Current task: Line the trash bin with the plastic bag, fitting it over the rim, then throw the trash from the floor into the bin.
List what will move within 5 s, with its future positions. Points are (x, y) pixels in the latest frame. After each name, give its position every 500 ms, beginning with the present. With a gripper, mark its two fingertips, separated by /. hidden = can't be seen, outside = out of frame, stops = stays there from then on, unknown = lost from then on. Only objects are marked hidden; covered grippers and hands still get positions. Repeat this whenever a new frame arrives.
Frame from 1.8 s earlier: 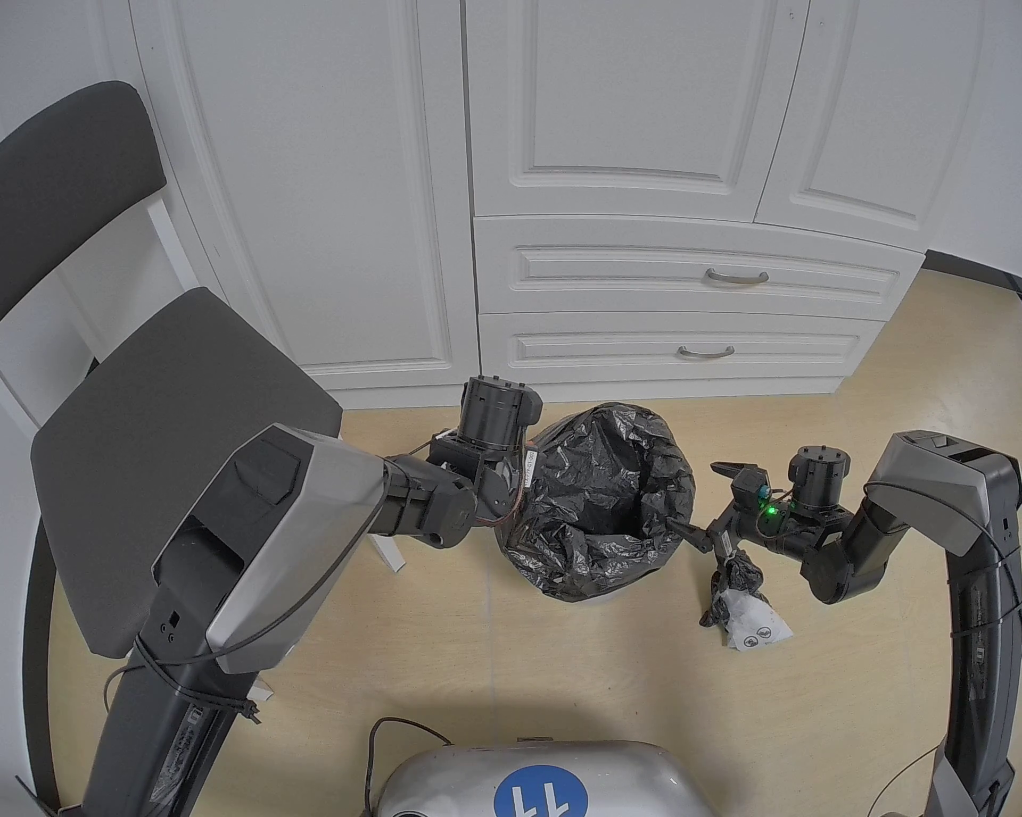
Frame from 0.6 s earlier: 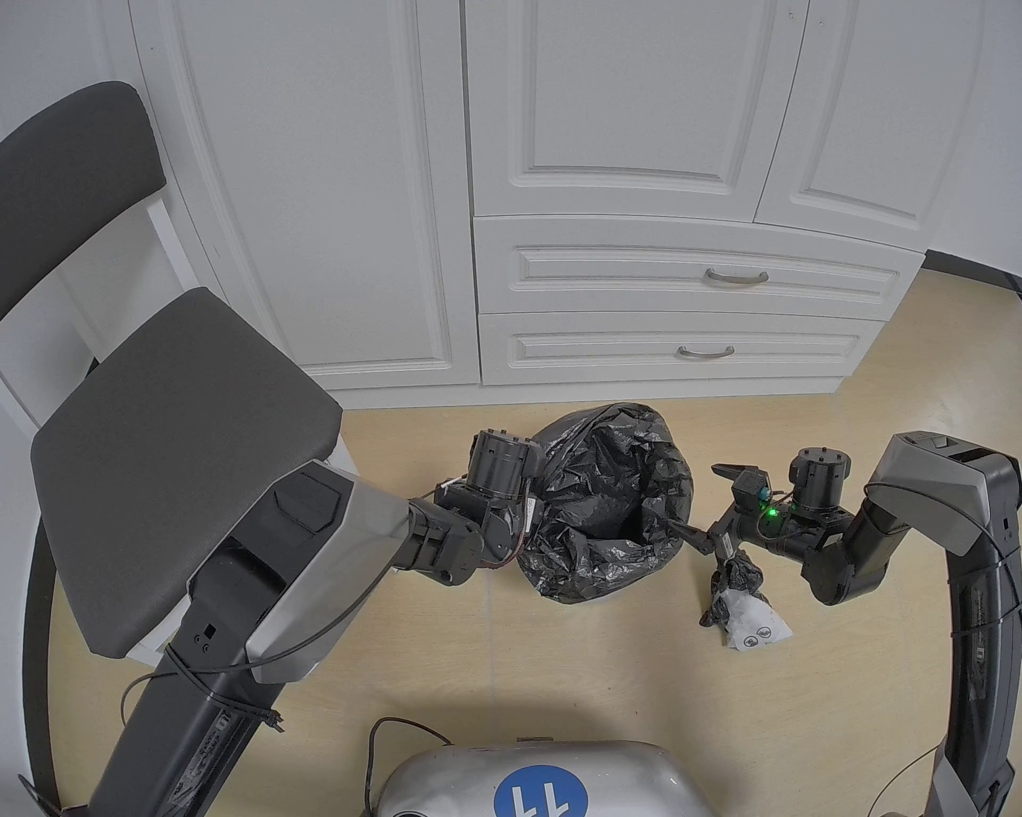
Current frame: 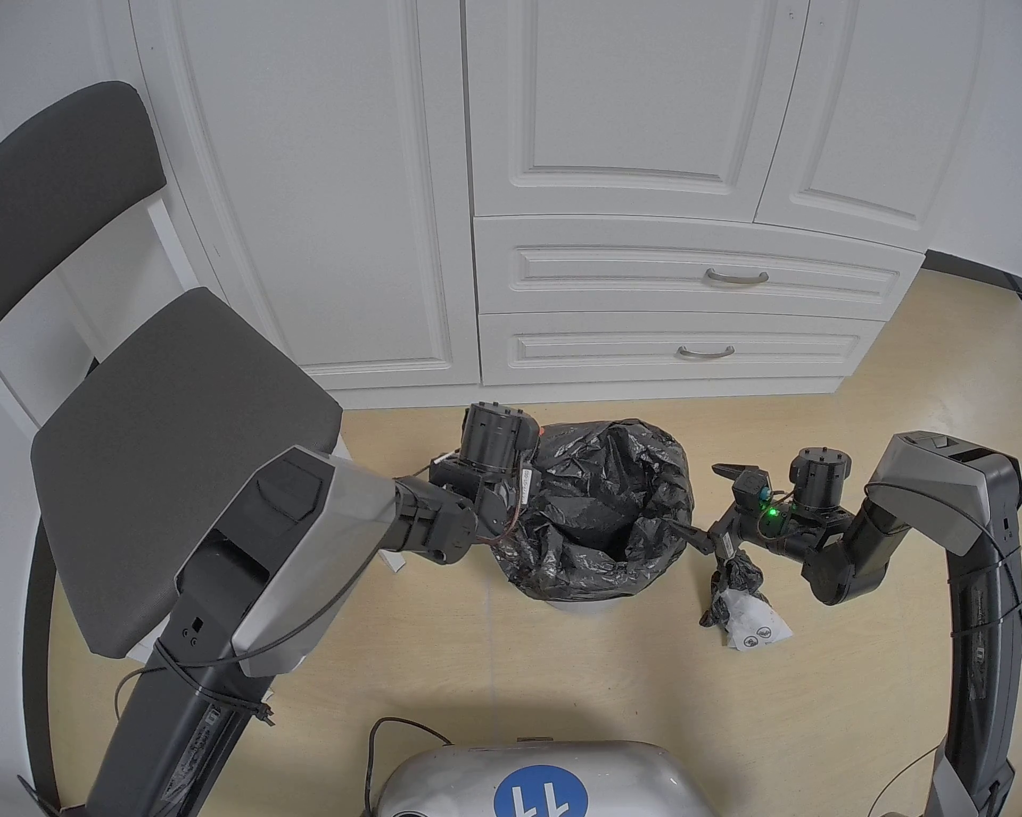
black plastic bin liner: (591, 511) (586, 506) (584, 508) (601, 518) (612, 525) stops
round white trash bin: (589, 522) (585, 520) (584, 521) (598, 527) (607, 531) stops
robot's left gripper: (450, 463)/(522, 472) (422, 426)/(495, 432) (421, 456)/(490, 463) (460, 489)/(532, 492) (449, 498)/(520, 495) (446, 507)/(514, 502) (424, 518)/(497, 517) (415, 536)/(497, 541) (411, 522)/(501, 526) (417, 508)/(509, 511) (420, 500)/(512, 501)
robot's right gripper: (672, 522)/(713, 470) (672, 521)/(713, 470) (672, 522)/(713, 471) (674, 520)/(715, 469) (674, 516)/(716, 465) (666, 511)/(709, 458) (626, 507)/(680, 464) (628, 515)/(630, 513) (581, 549)/(584, 547) (571, 602)/(574, 599) (608, 538)/(610, 536)

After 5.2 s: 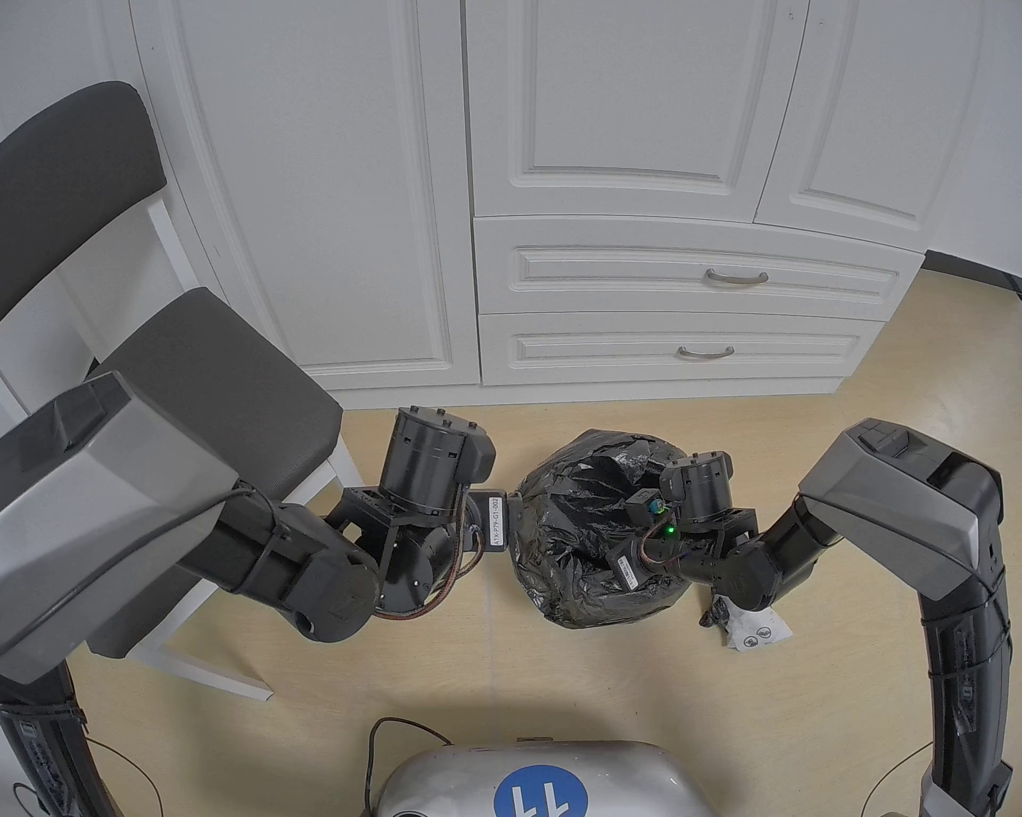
robot's left gripper: (420, 501)/(512, 502) (423, 498)/(515, 499) (424, 499)/(516, 500) (431, 488)/(522, 489) (438, 493)/(530, 496) (438, 498)/(529, 502) (421, 502)/(515, 512) (335, 502)/(442, 526) (206, 474)/(309, 507) (100, 409)/(182, 416) (98, 408)/(180, 414)
robot's right gripper: (611, 539)/(613, 537) (620, 589)/(622, 586) (612, 593)/(614, 590) (619, 531)/(622, 529) (632, 444)/(635, 443) (633, 456)/(636, 455) (634, 478)/(638, 476) (703, 507)/(770, 470) (845, 509)/(915, 468) (932, 474)/(1000, 438) (919, 537)/(983, 509)

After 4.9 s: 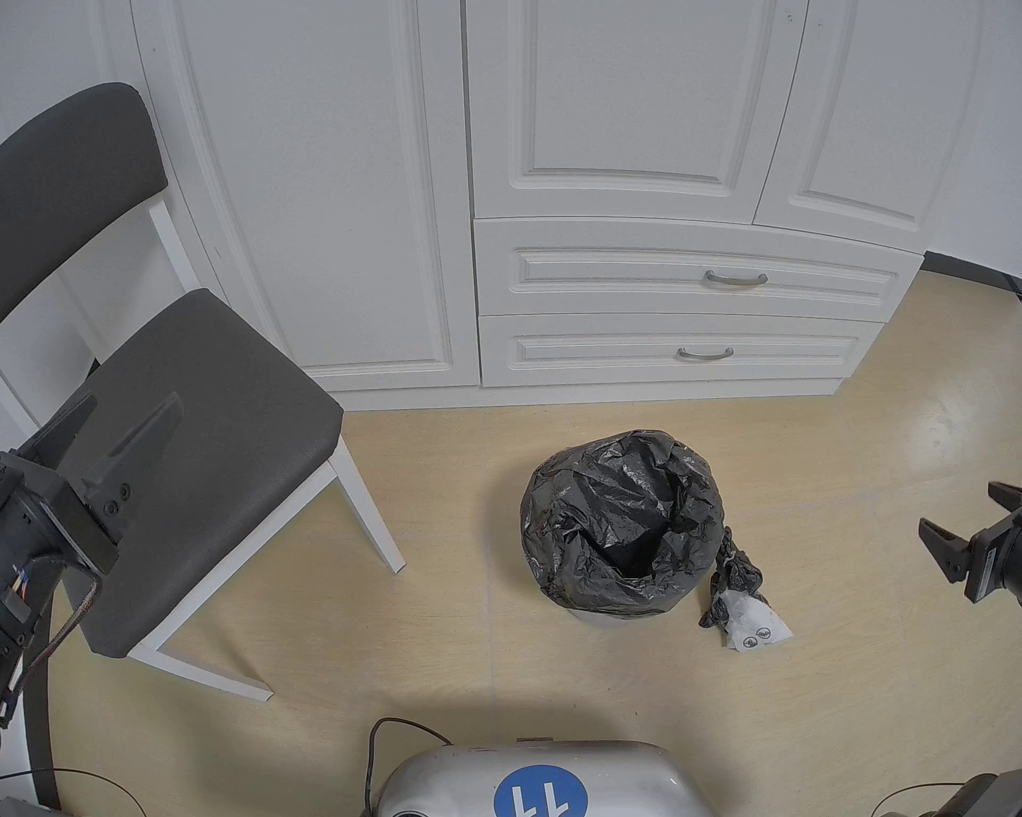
crumpled black and white trash: (743, 598) (743, 598) (743, 598) (743, 601) (749, 598) (757, 594) (776, 516) (797, 418) (640, 447) (608, 495) (624, 513)
robot's left gripper: (96, 405)/(177, 410) (104, 417)/(188, 426) (113, 428)/(200, 438) (135, 451)/(227, 468) (157, 470)/(253, 491) (163, 474)/(259, 495) (162, 470)/(257, 490) (159, 467)/(254, 486) (148, 461)/(242, 480) stops
robot's right gripper: (924, 523)/(990, 489) (860, 519)/(922, 513) (788, 501)/(842, 495) (734, 551)/(780, 542) (712, 584)/(754, 572) (734, 581)/(737, 580) (772, 510)/(775, 510) (788, 387)/(791, 386) (633, 409)/(637, 408) (597, 458)/(599, 458) (627, 465)/(628, 465)

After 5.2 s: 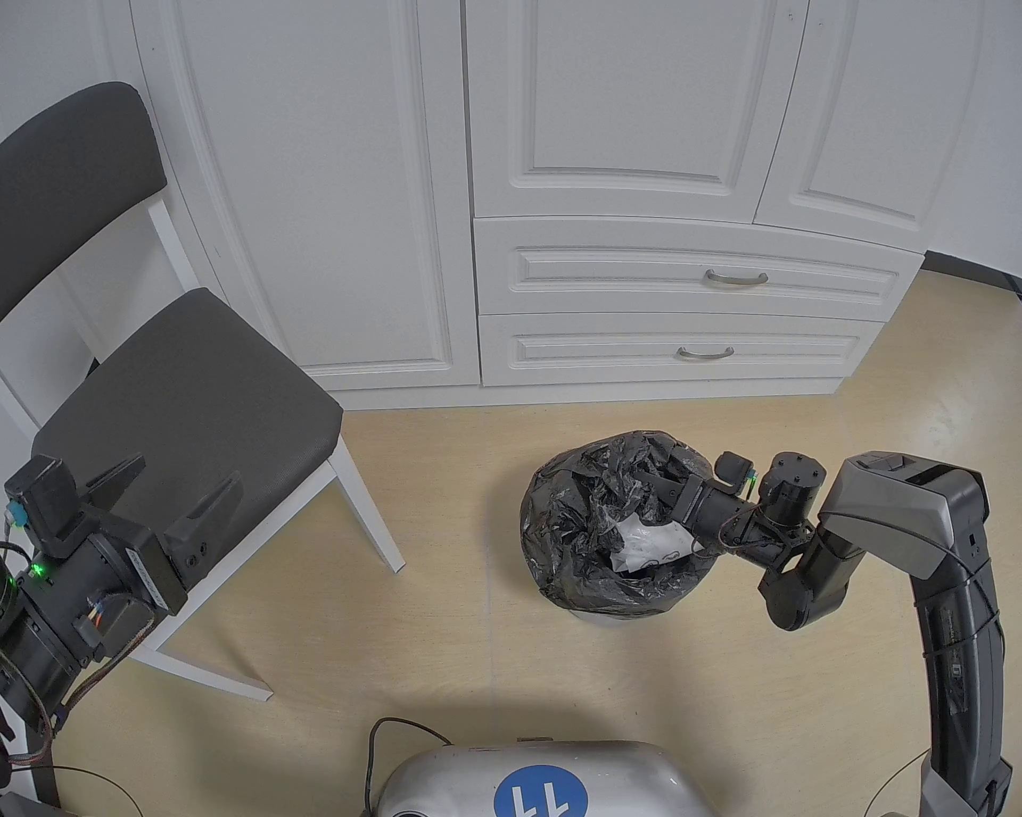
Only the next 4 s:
robot's left gripper: (145, 466)/(238, 486) (146, 467)/(239, 487) (146, 466)/(239, 486) (96, 447)/(182, 464) outside/(54, 429) outside outside/(2, 632) (38, 685)/(107, 714) (42, 687)/(111, 718)
robot's right gripper: (632, 475)/(633, 476) (621, 471)/(642, 484) (636, 438)/(662, 447) (790, 393)/(835, 372) (964, 427)/(1020, 412) (978, 624)/outside (942, 705)/(1002, 652) (949, 698)/(1005, 660) (950, 697)/(1005, 660)

